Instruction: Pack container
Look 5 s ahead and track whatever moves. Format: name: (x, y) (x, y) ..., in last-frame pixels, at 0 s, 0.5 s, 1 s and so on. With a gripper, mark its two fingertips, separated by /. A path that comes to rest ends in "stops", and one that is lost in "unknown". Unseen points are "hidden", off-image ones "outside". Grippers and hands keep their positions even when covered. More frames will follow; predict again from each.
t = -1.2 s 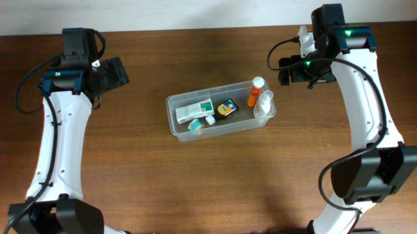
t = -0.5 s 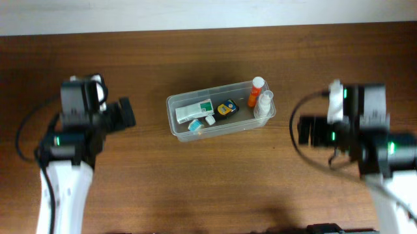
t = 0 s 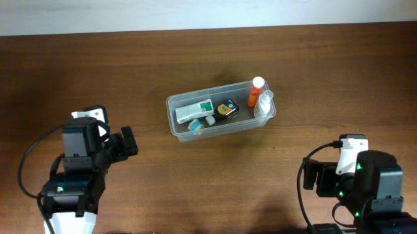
robot's left gripper: (93, 140)/(129, 131) (93, 140)/(129, 131) (93, 140)/(129, 131) (93, 140)/(129, 131) (93, 140)/(129, 131) (93, 140)/(129, 131) (93, 140)/(129, 131) (91, 149)/(128, 140) (91, 167)/(127, 159) (87, 153)/(123, 145) (88, 155)/(124, 147)
robot's right gripper: (304, 161)/(342, 161) (304, 161)/(342, 161) (310, 161)/(348, 161) (304, 144)/(341, 142) (293, 143)/(328, 139) stops

